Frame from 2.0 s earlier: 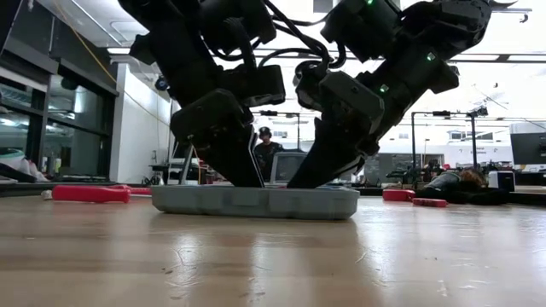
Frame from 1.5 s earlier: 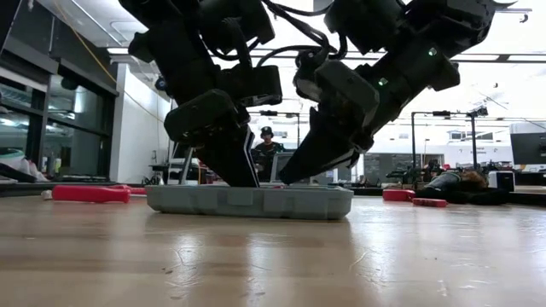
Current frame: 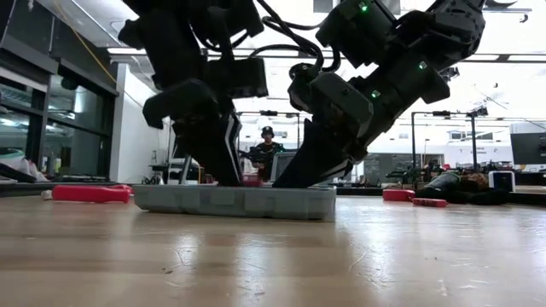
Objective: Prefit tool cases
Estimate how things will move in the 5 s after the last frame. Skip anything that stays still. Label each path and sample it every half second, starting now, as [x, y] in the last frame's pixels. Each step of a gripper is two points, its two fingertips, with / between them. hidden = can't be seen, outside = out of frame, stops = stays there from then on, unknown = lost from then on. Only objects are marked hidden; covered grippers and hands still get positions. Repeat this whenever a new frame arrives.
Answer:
grey plastic tool case: [235, 201] [233, 201] [231, 201] [226, 201] [225, 201] [225, 201] [226, 201] [243, 201] [259, 201] [301, 201] [319, 200]
robot's left gripper: [239, 188]/[237, 189] [238, 202]/[236, 203] [236, 202]/[234, 204] [232, 203]/[229, 206] [233, 190]/[229, 193] [239, 159]/[235, 160] [172, 189]/[164, 193] [212, 209]/[211, 211] [224, 203]/[224, 205] [251, 196]/[254, 196] [279, 205]/[284, 204]
robot's right gripper: [282, 192]/[282, 192] [278, 188]/[278, 188] [264, 176]/[264, 176] [252, 199]/[252, 199] [255, 203]/[255, 203] [256, 205]/[256, 205] [259, 207]/[259, 207] [282, 227]/[282, 227] [285, 205]/[285, 205] [277, 184]/[277, 184] [305, 179]/[305, 179]

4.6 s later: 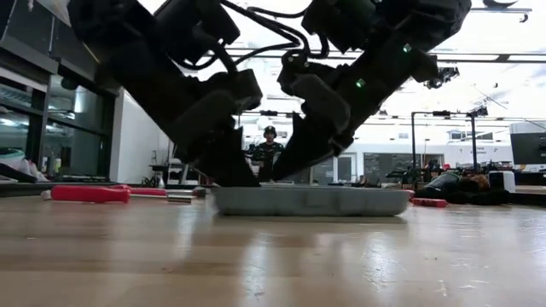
grey plastic tool case: [311, 200] [322, 200] [322, 200] [322, 200] [322, 200] [323, 200] [320, 200] [321, 200] [326, 200] stops
robot's left gripper: [262, 202]/[265, 202] [280, 204]/[285, 204] [279, 204]/[284, 204] [279, 205]/[284, 204] [278, 205]/[283, 205] [280, 204]/[285, 204] [278, 205]/[283, 205] [280, 204]/[285, 204] [292, 176]/[297, 175] [286, 120]/[287, 111] [250, 120]/[250, 111]
robot's right gripper: [275, 177]/[275, 177] [304, 161]/[304, 161] [323, 190]/[323, 190] [326, 205]/[326, 205] [327, 214]/[327, 214] [343, 189]/[343, 189] [342, 204]/[342, 204] [343, 198]/[343, 198] [302, 124]/[302, 124] [301, 113]/[301, 113] [263, 126]/[263, 126]

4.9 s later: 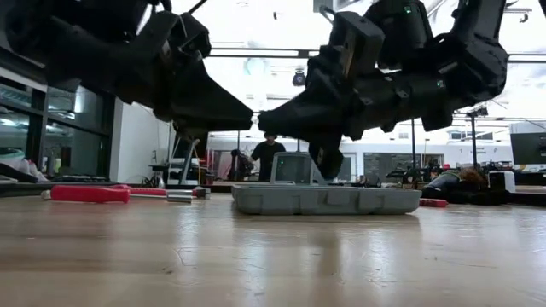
grey plastic tool case: [326, 200] [325, 200] [319, 200] [311, 200] [308, 200] [305, 200] [302, 199] stops
robot's left gripper: [250, 124]/[250, 115] [246, 127]/[246, 119] [245, 131]/[245, 123] [245, 132]/[245, 124] [242, 138]/[242, 130] [241, 139]/[242, 133] [246, 144]/[249, 137] [241, 156]/[244, 151] [253, 139]/[257, 133] [317, 118]/[320, 116] [351, 165]/[352, 167]
robot's right gripper: [263, 123]/[263, 123] [261, 147]/[261, 147] [256, 123]/[256, 123] [252, 97]/[252, 97] [254, 119]/[254, 119] [257, 136]/[257, 136] [266, 97]/[266, 97] [247, 128]/[247, 128] [293, 116]/[293, 116] [377, 153]/[377, 153] [444, 197]/[444, 197]

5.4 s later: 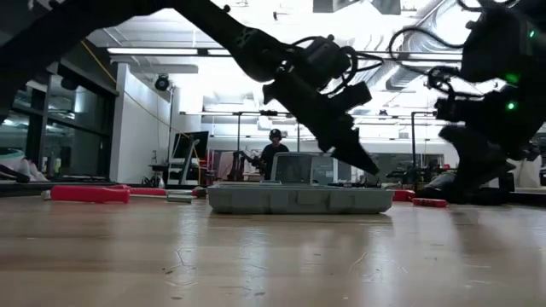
grey plastic tool case: [300, 199] [300, 199] [294, 199] [289, 199] stops
robot's left gripper: [375, 167]/[377, 169] [386, 179]/[388, 183] [365, 200]/[366, 203] [371, 201]/[371, 205] [373, 202]/[373, 206] [381, 196]/[383, 202] [397, 181]/[401, 185] [406, 172]/[411, 172] [408, 176]/[415, 175] [422, 151]/[429, 152] [393, 190]/[399, 193]
robot's right gripper: [454, 194]/[454, 194] [448, 197]/[448, 197] [437, 199]/[437, 199] [430, 203]/[430, 203] [411, 206]/[411, 206] [408, 192]/[408, 192] [412, 177]/[416, 179] [407, 164]/[412, 168] [389, 85]/[391, 92] [392, 73]/[393, 81] [432, 156]/[437, 160]

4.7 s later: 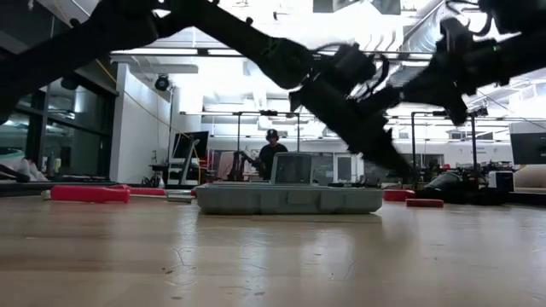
grey plastic tool case: [289, 199] [286, 199] [283, 199] [274, 199] [264, 199] [255, 199] stops
robot's left gripper: [405, 170]/[412, 171] [394, 190]/[400, 194] [370, 207]/[373, 209] [355, 201]/[355, 202] [360, 194]/[360, 195] [363, 154]/[363, 153] [305, 83]/[302, 80] [275, 95]/[275, 92] [320, 151]/[322, 150] [336, 137]/[339, 135] [336, 136]/[340, 134]
robot's right gripper: [396, 93]/[398, 100] [439, 168]/[444, 171] [435, 202]/[441, 203] [415, 208]/[421, 210] [413, 207]/[419, 209] [410, 204]/[416, 206] [412, 204]/[418, 206] [408, 201]/[414, 204] [392, 198]/[398, 201] [424, 186]/[429, 187] [432, 205]/[433, 205]

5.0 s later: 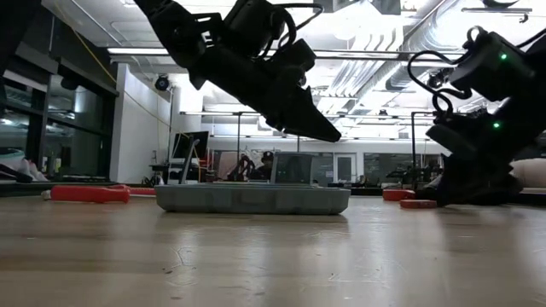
small flat red bit holder: [418, 204] [411, 204] [404, 205] [397, 205] [390, 205] [385, 206] [385, 206] [384, 205] [382, 205] [372, 188] [363, 169]
robot's left gripper: [336, 136]/[340, 134] [336, 136]/[340, 134] [337, 136]/[340, 133] [341, 140]/[345, 137] [376, 150]/[379, 149] [379, 182]/[385, 183] [379, 204]/[390, 206] [379, 215]/[387, 216] [379, 213]/[384, 213] [380, 185]/[384, 185] [358, 152]/[360, 152]
robot's right gripper: [432, 205]/[433, 205] [413, 205]/[413, 205] [418, 205]/[418, 205] [425, 208]/[425, 208] [412, 207]/[412, 207] [405, 206]/[405, 206] stops

